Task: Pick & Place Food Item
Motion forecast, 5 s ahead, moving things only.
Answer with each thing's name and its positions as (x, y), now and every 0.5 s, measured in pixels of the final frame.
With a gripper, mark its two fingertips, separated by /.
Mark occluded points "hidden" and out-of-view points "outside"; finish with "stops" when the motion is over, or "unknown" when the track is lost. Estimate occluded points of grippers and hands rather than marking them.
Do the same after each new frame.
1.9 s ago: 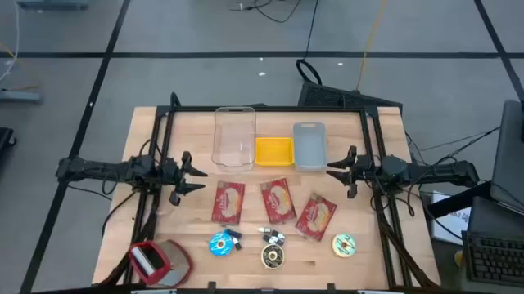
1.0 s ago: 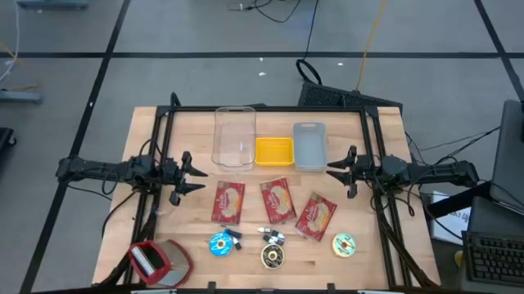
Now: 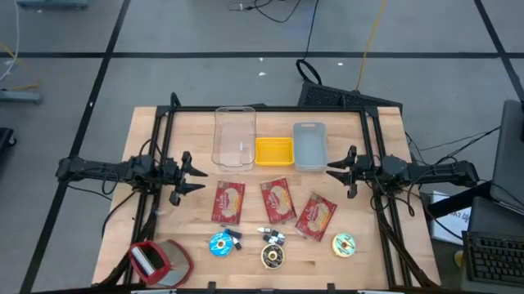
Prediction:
robot's right gripper: (326, 174)/(326, 169) (326, 174)/(326, 169) (327, 172)/(326, 169) (333, 190)/(330, 186) (337, 219)/(333, 212) (308, 218)/(307, 210) (306, 230)/(305, 213) (329, 210)/(335, 199) (329, 209)/(335, 200) (332, 207)/(334, 204) (330, 202)/(330, 202)

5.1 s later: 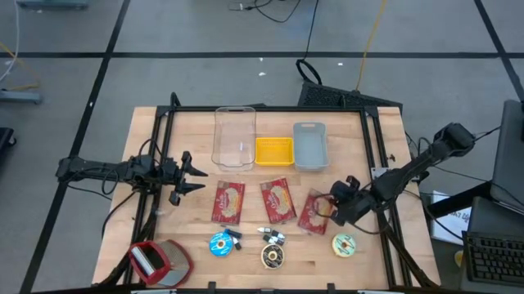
red snack packet: (316, 212) (305, 203) (309, 179) (312, 155) (313, 143) (312, 148) stops
robot's right gripper: (329, 201)/(329, 201) (321, 191)/(321, 191) (323, 165)/(323, 165) (327, 134)/(327, 134) (322, 134)/(322, 134) (321, 139)/(321, 139) (321, 140)/(321, 139) (319, 137)/(322, 131) (310, 148)/(313, 140) (333, 161)/(332, 152) (332, 180)/(330, 172)

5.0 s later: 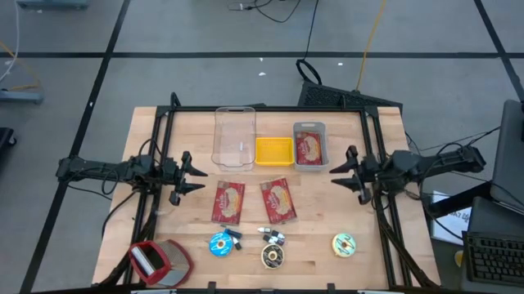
red snack packet: (228, 203) (228, 203) (228, 203) (228, 203) (228, 203) (228, 203) (228, 203) (230, 204) (231, 206) (235, 199) (243, 179)
robot's left gripper: (208, 176)/(206, 186) (208, 176)/(206, 186) (206, 174)/(204, 184) (208, 171)/(205, 177) (213, 186)/(216, 191) (213, 182)/(219, 185) (220, 182)/(225, 185) (222, 185)/(226, 188) (226, 187)/(226, 187) (232, 182)/(232, 182) (233, 171)/(233, 171)
robot's right gripper: (332, 180)/(330, 172) (331, 191)/(328, 185) (329, 193)/(327, 187) (325, 186)/(324, 181) (325, 178)/(324, 172) stops

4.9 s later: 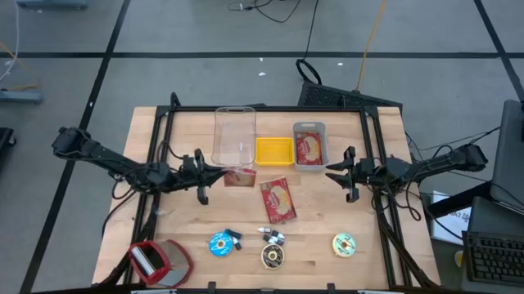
red snack packet: (240, 177) (255, 185) (265, 177) (265, 180) (265, 180) (264, 180) (272, 174) (289, 153) (302, 136) (307, 135) (311, 141)
robot's left gripper: (229, 170)/(229, 170) (253, 178)/(253, 178) (260, 170)/(260, 170) (260, 171)/(260, 171) (260, 171)/(260, 171) (260, 174)/(260, 174) (246, 169)/(246, 170) (228, 161)/(228, 163) stops
robot's right gripper: (325, 175)/(325, 170) (318, 177)/(318, 171) (296, 181)/(297, 170) (280, 184)/(282, 170) (279, 182)/(280, 173) (279, 178)/(279, 177) (286, 175)/(286, 175) (306, 146)/(306, 146) (316, 132)/(316, 132) (323, 133)/(323, 133) (327, 130)/(327, 130)

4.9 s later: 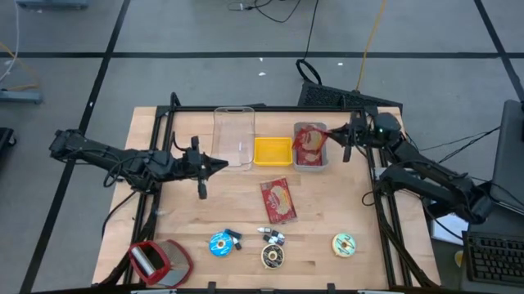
red snack packet: (310, 140) (313, 145) (315, 151) (314, 152) stops
robot's left gripper: (228, 161)/(229, 163) (228, 162)/(229, 163) (228, 161)/(229, 163) (228, 161)/(229, 163) (228, 161)/(229, 163) (228, 161)/(229, 163) (228, 161)/(229, 163) (229, 164)/(230, 165) (234, 174)/(234, 175) (254, 205)/(258, 212) (255, 195)/(264, 200)
robot's right gripper: (325, 131)/(325, 131) (329, 138)/(329, 138) (328, 145)/(328, 145) (322, 151)/(322, 151) (322, 145)/(323, 142) (322, 132)/(326, 123) (322, 158)/(318, 148) (325, 196)/(318, 185) (332, 201)/(325, 190) stops

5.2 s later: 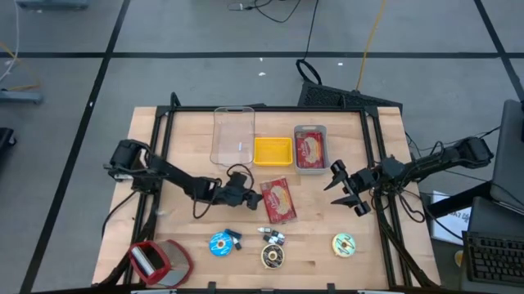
robot's left gripper: (254, 191)/(264, 196) (260, 185)/(270, 190) (265, 184)/(273, 189) (275, 191)/(276, 193) (277, 191)/(277, 191) (268, 193)/(268, 193) (268, 192)/(268, 192) (268, 192)/(268, 192) (267, 189)/(268, 191) (259, 174)/(261, 189) (234, 172)/(234, 190)
robot's right gripper: (332, 202)/(325, 190) (332, 202)/(325, 190) (331, 202)/(324, 190) (331, 202)/(324, 191) (330, 202)/(324, 190) (318, 189)/(315, 177) (294, 193)/(291, 181) (288, 194)/(285, 184) (287, 192)/(287, 192) (287, 194)/(287, 194) (296, 191)/(296, 191)

